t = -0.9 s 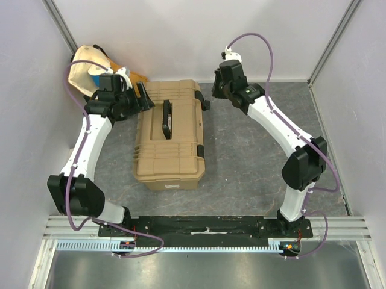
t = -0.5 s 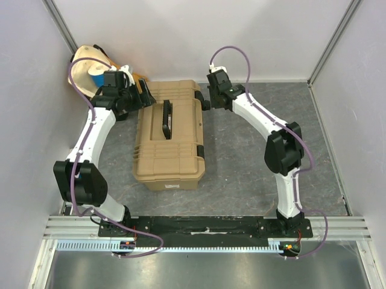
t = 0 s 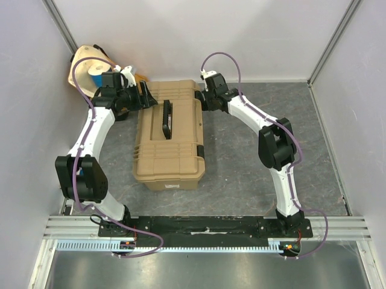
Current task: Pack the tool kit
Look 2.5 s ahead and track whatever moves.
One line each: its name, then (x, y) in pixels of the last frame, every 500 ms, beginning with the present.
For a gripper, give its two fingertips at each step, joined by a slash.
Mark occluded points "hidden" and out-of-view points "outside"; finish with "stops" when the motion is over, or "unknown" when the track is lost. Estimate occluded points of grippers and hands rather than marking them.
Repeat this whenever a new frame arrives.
tan plastic toolbox: (169, 135) (172, 131) (176, 128) stops
robot's left gripper: (145, 106)/(158, 103) (152, 101)/(163, 100) (158, 94)/(169, 93) (149, 104)/(162, 99) (132, 122)/(148, 116) (103, 129)/(124, 120)
robot's right gripper: (212, 105)/(212, 105) (212, 108)/(212, 108) (212, 105)/(212, 105) (247, 92)/(259, 96) (252, 100)/(273, 107) (289, 104)/(312, 116)

